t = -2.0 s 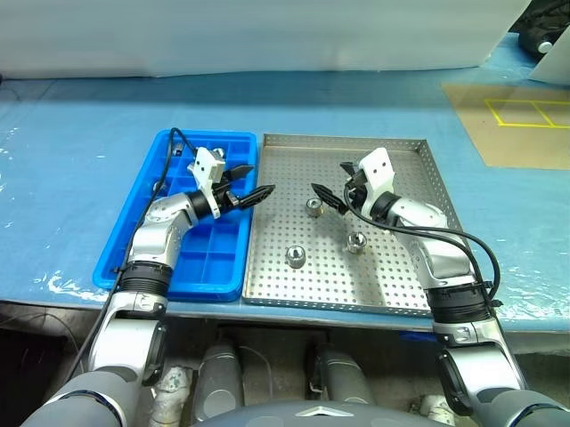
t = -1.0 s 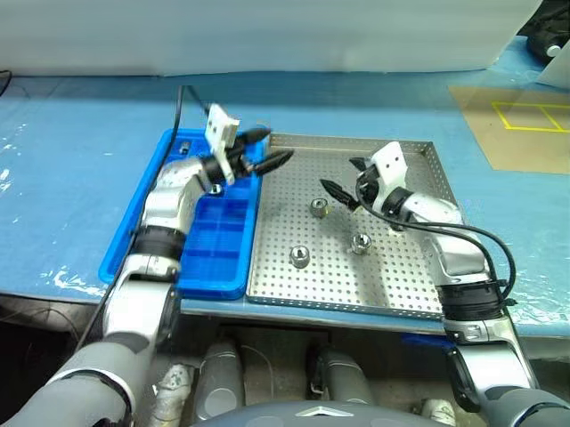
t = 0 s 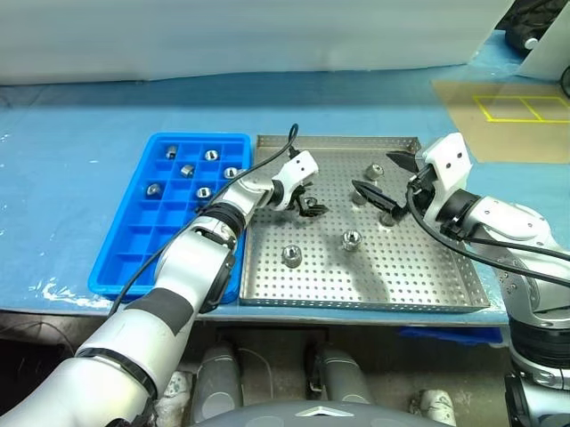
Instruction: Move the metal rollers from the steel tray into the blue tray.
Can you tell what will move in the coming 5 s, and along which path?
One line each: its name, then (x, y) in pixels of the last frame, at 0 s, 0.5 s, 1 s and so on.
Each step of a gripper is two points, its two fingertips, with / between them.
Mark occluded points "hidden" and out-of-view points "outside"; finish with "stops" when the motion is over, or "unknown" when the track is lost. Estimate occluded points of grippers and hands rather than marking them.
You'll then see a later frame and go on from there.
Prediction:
metal roller: (309, 206) (308, 206) (307, 206) (306, 206) (288, 172) (214, 167) (157, 209) (148, 224) (161, 225) hidden (139, 239)
metal roller: (292, 256) (292, 257) (291, 258) (291, 258) (290, 259) (299, 258) (310, 258) (310, 258) (310, 258) (307, 257) (294, 256)
metal roller: (352, 240) (351, 241) (350, 241) (350, 241) (349, 241) (359, 244) (372, 248) (373, 248) (374, 249) (370, 247) (353, 241)
metal roller: (389, 216) (389, 216) (388, 216) (388, 216) (386, 215) (399, 221) (413, 229) hidden hidden (411, 226) (391, 218)
metal roller: (360, 196) (359, 196) (358, 196) (358, 196) (357, 196) (369, 200) hidden (384, 205) hidden hidden (358, 195)
metal roller: (374, 172) (373, 172) (372, 173) (371, 173) (370, 171) hidden hidden hidden hidden (399, 178) (377, 173)
left gripper: (313, 184)/(329, 209) (314, 192)/(325, 211) (314, 199)/(321, 213) (314, 201)/(321, 213) (297, 165)/(302, 179) (223, 159)/(229, 175) (164, 198)/(175, 213) (155, 214)/(167, 227) (156, 203)/(176, 226) (237, 187)/(250, 217) (288, 220)/(284, 255)
right gripper: (386, 154)/(352, 181) (382, 170)/(350, 199) (378, 185)/(348, 217) (373, 196)/(346, 228) (361, 185)/(336, 219) (317, 155)/(298, 191) (289, 153)/(277, 191) (277, 167)/(270, 207) (282, 172)/(273, 210) (314, 172)/(301, 209) (350, 200)/(332, 237)

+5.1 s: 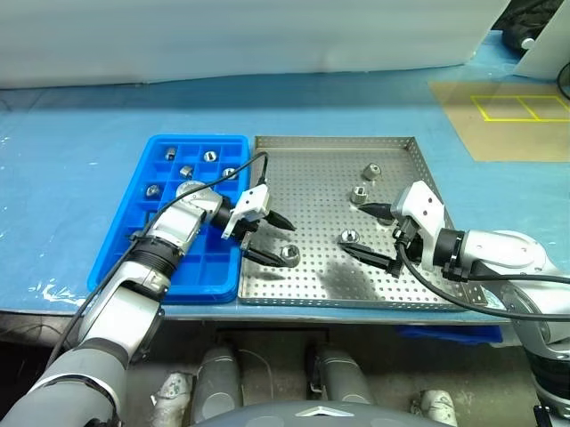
metal roller: (139, 239) (139, 240) (137, 242) (136, 242) (140, 238) (156, 229) (170, 222) hidden (165, 225) (153, 231) (140, 240)
metal roller: (290, 255) (290, 256) (289, 258) (287, 244) (255, 211) (209, 191) (188, 196) (192, 198) hidden (186, 211) (175, 217)
metal roller: (349, 239) (349, 239) (347, 239) (346, 240) (351, 242) (365, 246) (375, 250) (373, 249) (374, 249) (362, 244) (350, 239)
metal roller: (387, 216) (387, 216) (384, 216) (383, 216) (390, 218) (396, 221) hidden hidden (415, 229) (402, 222) (388, 216)
metal roller: (371, 172) (370, 173) (369, 172) (368, 172) (375, 173) (382, 174) hidden hidden (403, 180) (388, 176) (372, 172)
left gripper: (296, 230)/(289, 265) (306, 240)/(294, 275) (303, 256)/(293, 278) (302, 239)/(295, 259) (268, 203)/(266, 223) (218, 181)/(223, 199) (194, 185)/(204, 200) (209, 184)/(221, 203) (243, 177)/(255, 205) (289, 184)/(298, 211) (331, 206)/(338, 234)
right gripper: (357, 207)/(338, 244) (360, 210)/(338, 245) (364, 208)/(339, 240) (359, 203)/(335, 236) (322, 190)/(306, 228) (282, 179)/(274, 220) (273, 178)/(267, 218) (286, 181)/(277, 221) (305, 177)/(293, 214) (344, 185)/(324, 218) (378, 197)/(350, 226)

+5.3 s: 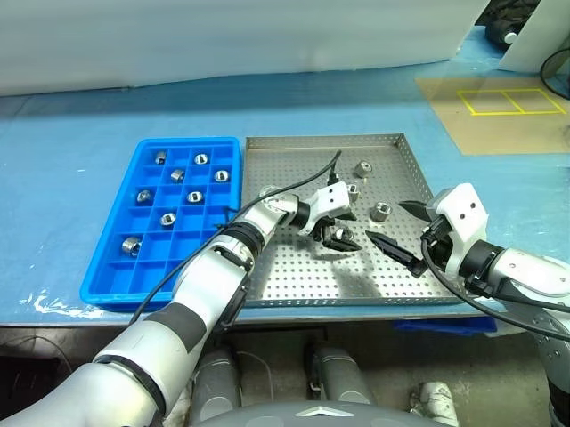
metal roller: (132, 246) (132, 246) (132, 247) (132, 247) hidden (160, 228) hidden hidden (159, 228) (153, 231) (147, 235)
metal roller: (167, 220) (167, 220) (167, 220) (168, 221) (178, 215) (196, 207) (200, 205) (196, 207) hidden hidden hidden
metal roller: (343, 237) (340, 230) (336, 223) (305, 186) (224, 185) (179, 198) (209, 217) (209, 228) (208, 236) (207, 240) hidden
metal roller: (351, 193) (351, 193) (351, 194) (353, 194) (360, 197) hidden hidden (380, 199) hidden (373, 199) (367, 197)
metal roller: (362, 169) (363, 169) (363, 170) (365, 170) (378, 173) (397, 179) (401, 180) (396, 179) (396, 179) (388, 177) (381, 174)
left gripper: (356, 219)/(362, 248) (349, 218)/(355, 243) (342, 215)/(348, 234) (309, 178)/(315, 196) (226, 175)/(234, 194) (180, 188)/(192, 207) (210, 207)/(220, 225) (209, 212)/(219, 236) (232, 178)/(248, 206) (288, 173)/(301, 203) (309, 182)/(319, 213)
right gripper: (398, 204)/(365, 231) (395, 205)/(363, 234) (391, 207)/(359, 236) (374, 198)/(347, 228) (333, 188)/(315, 220) (305, 188)/(292, 222) (303, 194)/(291, 228) (307, 194)/(293, 228) (316, 190)/(300, 223) (358, 186)/(333, 212) (380, 198)/(356, 211)

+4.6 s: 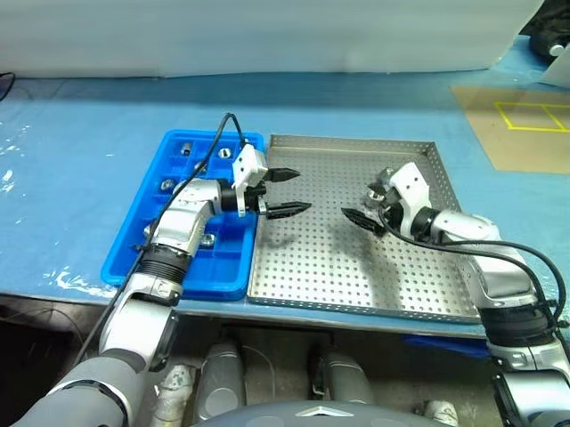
metal roller: hidden hidden (177, 214) (177, 214) (177, 214) (185, 211) (195, 206) (195, 206) hidden hidden hidden
metal roller: hidden hidden (389, 215) (372, 208) (355, 201) (275, 184) (247, 201) (242, 209) (235, 212) (229, 213) (229, 213)
metal roller: (373, 199) (366, 197) (362, 196) hidden hidden hidden (381, 201) (381, 201) (374, 199) (365, 197) (363, 197)
metal roller: (387, 176) (379, 174) (375, 173) (375, 173) (375, 173) (386, 175) (396, 179) (396, 179) (389, 176) (379, 173) (379, 173)
left gripper: (300, 173)/(312, 205) (311, 184)/(321, 216) (308, 191)/(318, 223) (289, 185)/(298, 217) (270, 178)/(279, 210) (212, 173)/(224, 205) (188, 173)/(204, 201) (194, 173)/(213, 203) (223, 177)/(240, 205) (257, 180)/(272, 208) (259, 181)/(273, 209)
right gripper: (368, 186)/(340, 209) (383, 201)/(360, 212) (388, 209)/(367, 215) (367, 200)/(350, 209) (347, 191)/(334, 204) (266, 175)/(257, 190) (239, 192)/(231, 209) (234, 187)/(220, 207) (305, 177)/(286, 191) (392, 168)/(369, 172) (381, 177)/(359, 182)

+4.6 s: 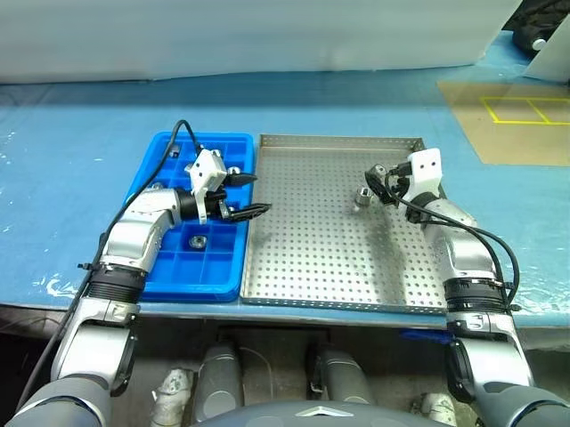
metal roller: hidden hidden hidden hidden (150, 233) (166, 222) (167, 222) hidden (154, 229) hidden (142, 237)
metal roller: hidden hidden hidden hidden (186, 210) (201, 204) (202, 204) (198, 205) (190, 207) hidden hidden
metal roller: (198, 242) (199, 242) (200, 241) (199, 241) (205, 239) (218, 234) (219, 234) (216, 235) (206, 238) (198, 242) (200, 241)
metal roller: (228, 213) (230, 213) (231, 213) (230, 213) (235, 211) (248, 209) (249, 209) (245, 210) (235, 212) (226, 214) (228, 214)
metal roller: (363, 197) (363, 197) (363, 197) (350, 189) (258, 196) (233, 245) (235, 262) (232, 266) (227, 266) (220, 269) (221, 268)
metal roller: (378, 173) (379, 173) (380, 173) hidden (386, 176) (403, 181) (404, 182) (402, 181) hidden (378, 172) (377, 174)
left gripper: (257, 178)/(272, 206) (260, 182)/(273, 210) (262, 185)/(274, 214) (248, 179)/(261, 206) (202, 186)/(219, 215) (191, 204)/(212, 231) (197, 194)/(216, 223) (216, 174)/(232, 201) (249, 160)/(261, 188) (275, 162)/(289, 189) (290, 163)/(304, 189)
right gripper: (390, 169)/(365, 173) (379, 180)/(358, 184) (367, 190)/(351, 196) (351, 184)/(337, 190) (256, 187)/(248, 206) (228, 236)/(227, 258) (232, 231)/(229, 259) (287, 177)/(271, 202) (366, 152)/(338, 163) (378, 161)/(358, 166) (377, 166)/(365, 175)

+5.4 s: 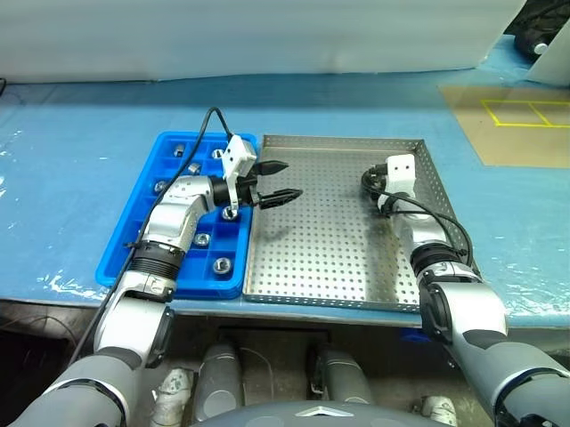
metal roller: (202, 239) (201, 240) (199, 240) (202, 239) (209, 236) (216, 233) hidden hidden hidden hidden (224, 230)
metal roller: (230, 213) (229, 213) (228, 213) (228, 213) hidden hidden (248, 207) stops
metal roller: (223, 266) (223, 266) (220, 267) (222, 266) (228, 264) (234, 262) (236, 265) (236, 261) (235, 261) (235, 261) (239, 258)
metal roller: (376, 174) (373, 173) (359, 158) (326, 153) (268, 175) (209, 197) (185, 230) (182, 230) (174, 237) (177, 251) (183, 251)
left gripper: (289, 165)/(303, 191) (286, 167)/(300, 194) (279, 169)/(292, 197) (254, 175)/(268, 203) (208, 185)/(226, 213) (161, 196)/(184, 223) (151, 206)/(175, 232) (152, 202)/(177, 227) (157, 199)/(182, 224) (161, 196)/(185, 221) (202, 183)/(221, 208)
right gripper: (377, 166)/(363, 176) (374, 166)/(361, 175) (363, 155)/(348, 163) (332, 152)/(317, 158) (273, 171)/(261, 183) (213, 191)/(205, 208) (189, 222)/(182, 242) (186, 222)/(179, 242) (176, 228)/(170, 251) (175, 224)/(165, 262) (248, 181)/(238, 214)

